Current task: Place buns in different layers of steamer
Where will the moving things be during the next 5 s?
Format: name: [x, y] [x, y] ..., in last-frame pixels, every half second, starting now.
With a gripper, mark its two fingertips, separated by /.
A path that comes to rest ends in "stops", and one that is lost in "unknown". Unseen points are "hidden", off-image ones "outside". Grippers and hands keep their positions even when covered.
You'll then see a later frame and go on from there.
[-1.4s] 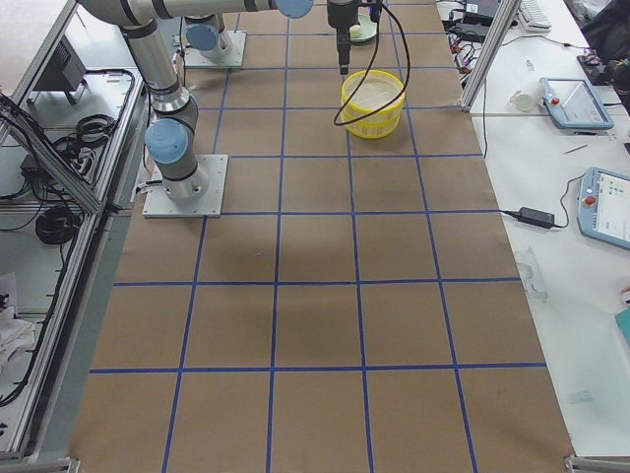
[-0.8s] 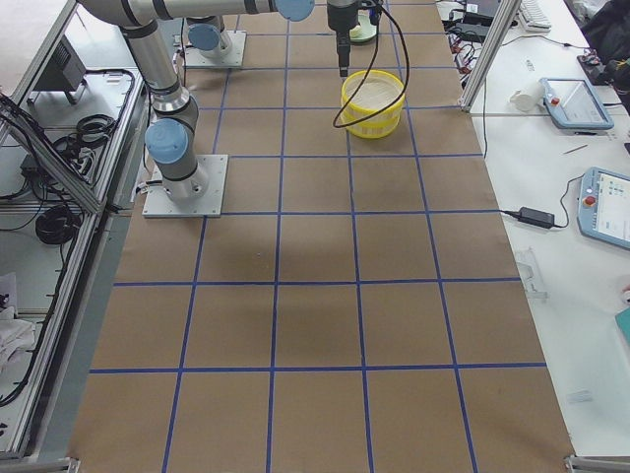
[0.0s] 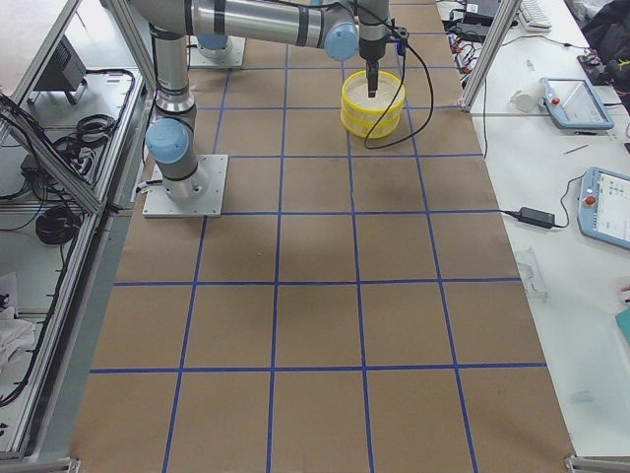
yellow steamer layer: [373, 97] [373, 97] [373, 97] [373, 97] [373, 97] [373, 96] [373, 93] [373, 90] [373, 96] [374, 105] [374, 114]
robot's left gripper: outside/[348, 10] [353, 14]/[352, 26] [353, 17]/[350, 28] [355, 19]/[353, 29] [356, 22]/[354, 31] [357, 25]/[355, 34] [357, 26]/[355, 34] [356, 29]/[355, 35] [356, 27]/[356, 28] [361, 13]/[361, 15] [372, 13]/[372, 14]
robot's right gripper: [369, 76]/[369, 95] [378, 91]/[377, 109] [377, 100]/[376, 117] [375, 103]/[375, 120] [374, 108]/[374, 120] [373, 111]/[373, 120] [373, 114]/[373, 117] [373, 112]/[373, 113] [372, 109]/[372, 111] [376, 121]/[376, 123] [379, 138]/[379, 140]

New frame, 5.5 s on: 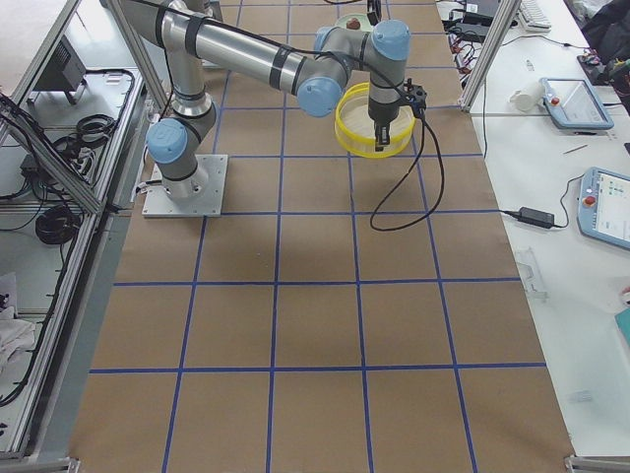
yellow steamer layer: [374, 123] [374, 124] [374, 125] [374, 126] [377, 116] [380, 104] [382, 90] [384, 86] [381, 90] [379, 94] [377, 95]
robot's left gripper: [379, 38]/[379, 39] [381, 73]/[381, 73] [376, 87]/[376, 88] [377, 86]/[375, 90] [379, 44]/[378, 55] [368, 7]/[373, 18] [348, 1]/[353, 12] [343, 10]/[349, 21] [346, 16]/[352, 27] [346, 20]/[352, 31] [347, 24]/[351, 33]
robot's right gripper: [379, 148]/[380, 150] [380, 151]/[380, 153] [380, 151]/[380, 153] [380, 150]/[380, 153] [380, 147]/[380, 149] [379, 124]/[379, 126] [378, 107]/[378, 109] [375, 108]/[375, 109] [372, 112]/[371, 114] stops

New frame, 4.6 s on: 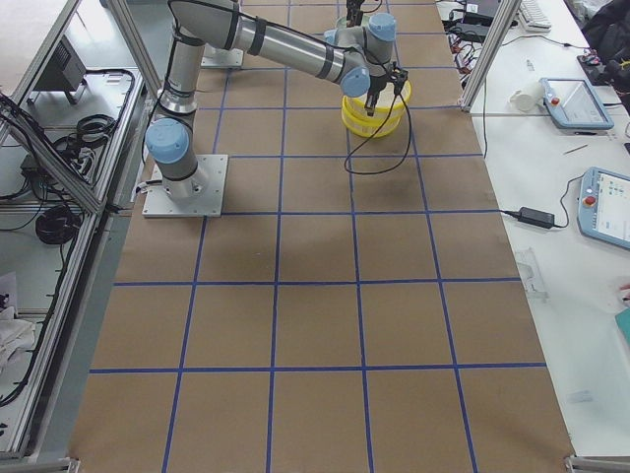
brown bun: [352, 24] [354, 18] [356, 12] [358, 8] [360, 6] [362, 5] hidden hidden hidden hidden hidden
robot's left gripper: [347, 21]/[352, 32] [348, 25]/[351, 31] [350, 18]/[351, 20] [353, 10]/[354, 12] [358, 8]/[358, 9] [358, 9]/[359, 10] [358, 10]/[358, 11] [358, 10]/[358, 12] [360, 11]/[361, 13] [371, 21]/[372, 22] [368, 48]/[368, 50]
robot's right gripper: [370, 114]/[370, 115] [370, 114]/[369, 115] [369, 114]/[369, 116] [369, 113]/[368, 115] [368, 114]/[367, 115] [368, 113]/[367, 115] [371, 105]/[366, 117] [374, 99]/[370, 113] [368, 96]/[366, 111] [367, 84]/[366, 100] [366, 82]/[365, 99]

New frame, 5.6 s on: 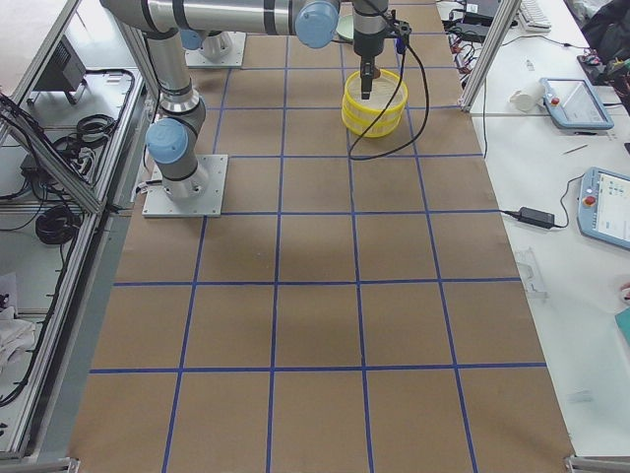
brown bun: [374, 73] [374, 74] [387, 102] stops
robot's left gripper: [368, 75]/[368, 77] [368, 70]/[368, 77] [369, 64]/[370, 72] [369, 34]/[369, 46] outside/[359, 9] outside outside outside outside stops
robot's right gripper: [366, 82]/[365, 98] [366, 83]/[366, 99] [366, 81]/[365, 97] [365, 78]/[364, 94] [365, 77]/[364, 93] [365, 77]/[364, 93] [365, 76]/[364, 92] [364, 71]/[363, 88] stops

